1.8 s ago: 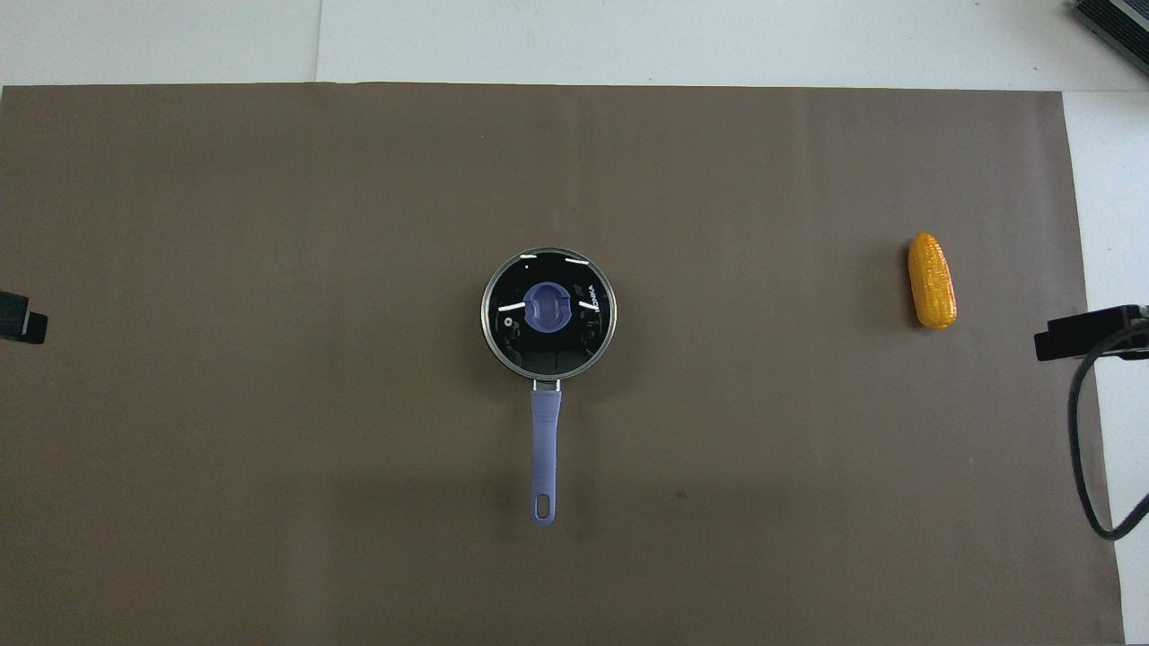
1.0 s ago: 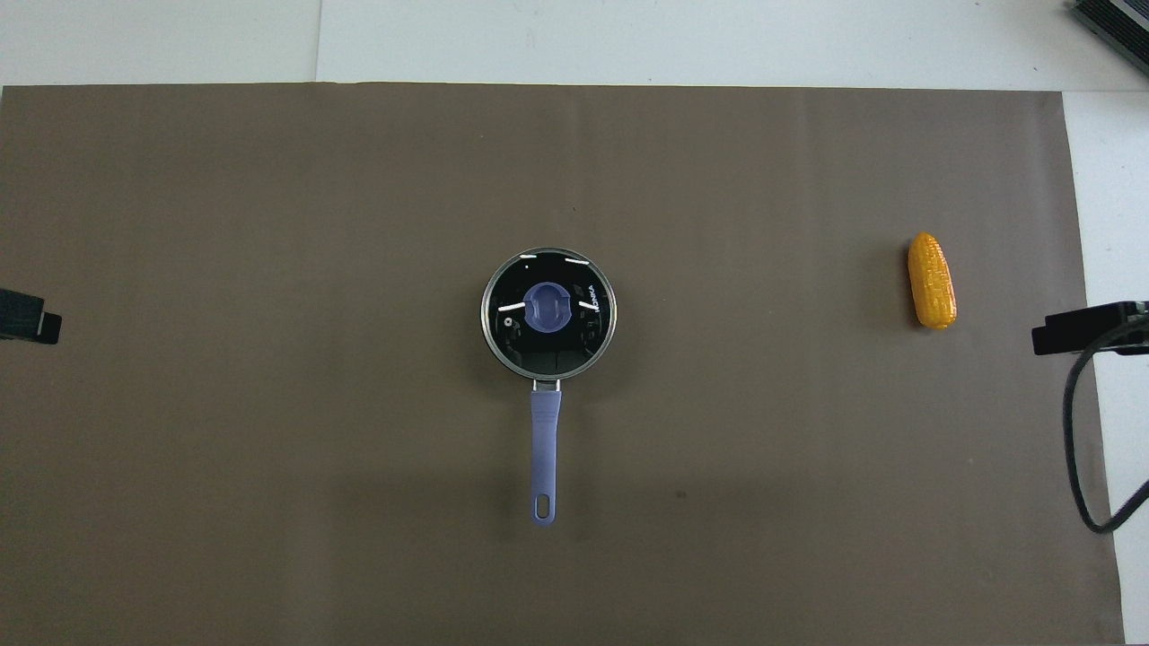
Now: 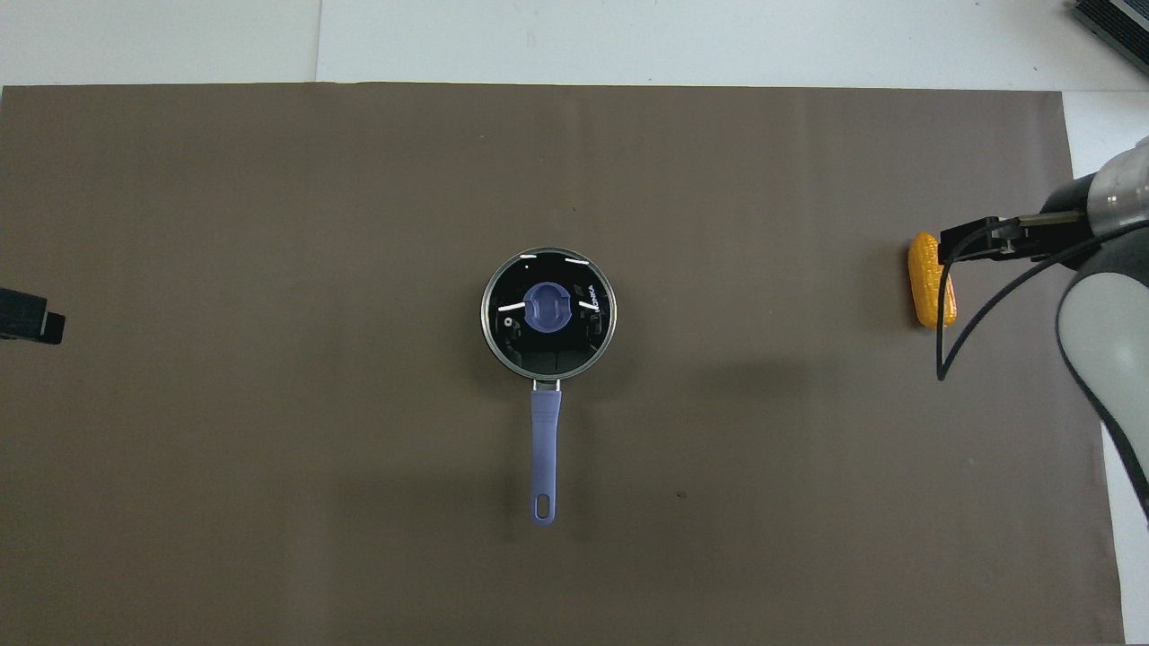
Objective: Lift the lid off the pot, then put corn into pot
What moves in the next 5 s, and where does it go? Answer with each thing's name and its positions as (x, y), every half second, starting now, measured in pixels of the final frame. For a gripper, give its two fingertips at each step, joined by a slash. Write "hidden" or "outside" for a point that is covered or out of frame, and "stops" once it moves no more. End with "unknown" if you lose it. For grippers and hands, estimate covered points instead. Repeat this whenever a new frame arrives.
yellow corn cob: (932, 280) (932, 280) (932, 280) (935, 280) (947, 269) (979, 263) (1006, 276) (1020, 289) stops
robot's left gripper: (47, 328)/outside (77, 311)/outside (184, 282)/(71, 263) (360, 267)/(262, 251) (489, 270)/(403, 262) (563, 281)/(487, 277) (574, 286)/(500, 283) (581, 305)/(510, 303) (583, 309)/(513, 310) (567, 307)/(522, 307) (566, 306)/(522, 307)
robot's right gripper: (1021, 248)/(937, 251) (995, 249)/(927, 253) (967, 273)/(907, 276) (946, 280)/(910, 283) (948, 271)/(922, 274) (1009, 264)/(976, 268) (1046, 288)/(1009, 292) (1024, 293)/(987, 296) stops

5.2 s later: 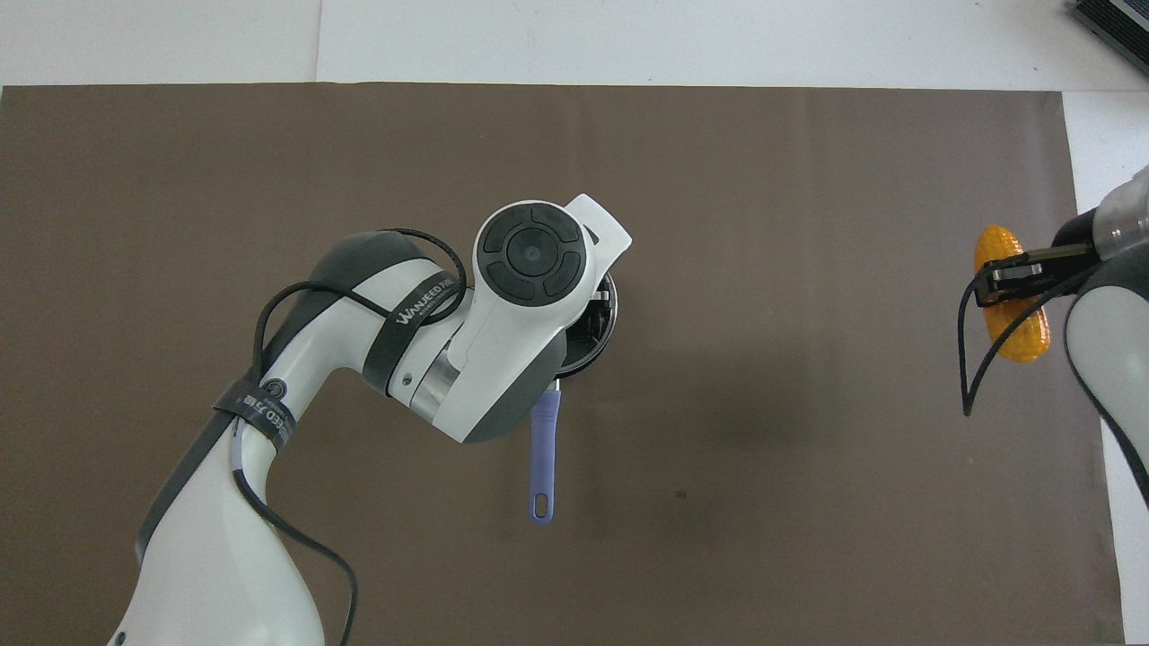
glass lid with blue knob: (544, 309) (503, 303) (379, 269) (245, 241) (205, 241) (222, 238) (234, 253) stops
yellow corn cob: (1012, 294) (1009, 293) (881, 286) (696, 278) (584, 274) (547, 289) (546, 311) (546, 318) (555, 319) hidden (569, 321)
robot's left gripper: (567, 302)/(521, 303) (520, 290)/(472, 292) (382, 244)/(336, 242) (224, 243)/(181, 232) (212, 242)/(172, 230) (226, 241)/(187, 229) (235, 253)/(197, 241) (239, 253)/(201, 243) (242, 252)/(192, 240) (226, 222)/(158, 208) (180, 219)/(99, 203)
robot's right gripper: (1019, 294)/(982, 297) (1017, 294)/(980, 296) (888, 278)/(852, 277) (698, 280)/(665, 273) (581, 272)/(551, 263) (562, 291)/(533, 285) (558, 310)/(530, 308) (556, 318)/(525, 316) (566, 318)/(513, 314) (607, 289)/(536, 279) (769, 267)/(684, 254)

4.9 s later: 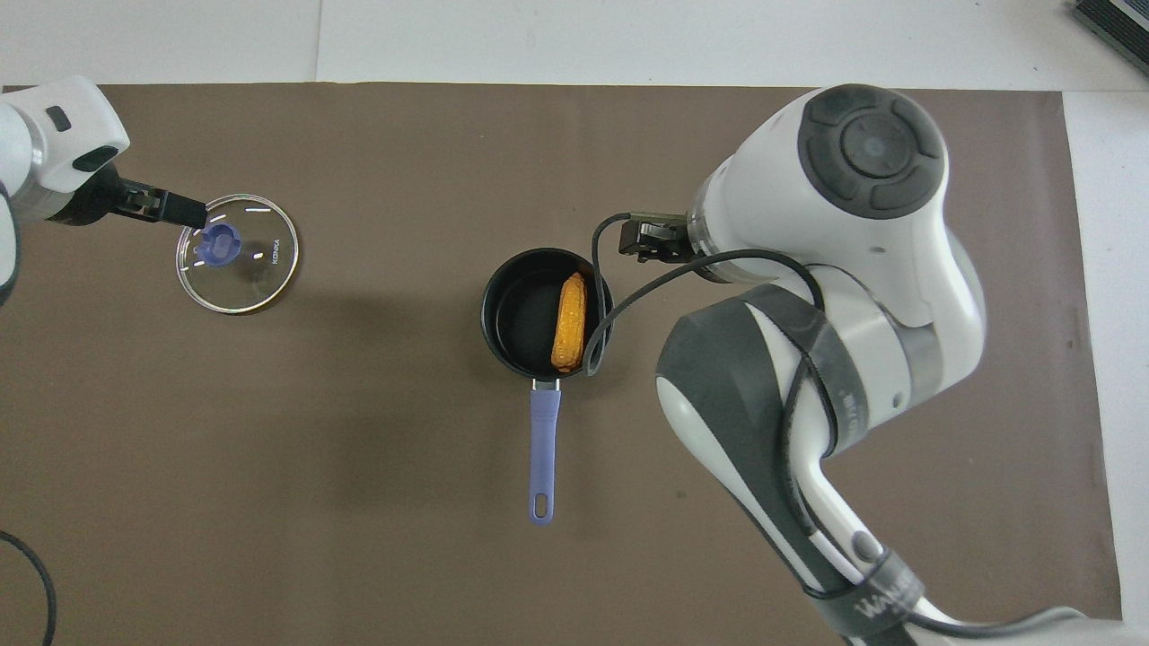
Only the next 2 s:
robot's left gripper: (197, 216)/(121, 200) (174, 240)/(78, 222) (132, 288)/(23, 271) (100, 292)/outside (100, 288)/outside
robot's right gripper: (722, 267)/(640, 253) (921, 271)/(826, 264) (1069, 307)/(960, 299) (1128, 320)/(1017, 307) (1133, 319)/(1023, 310)

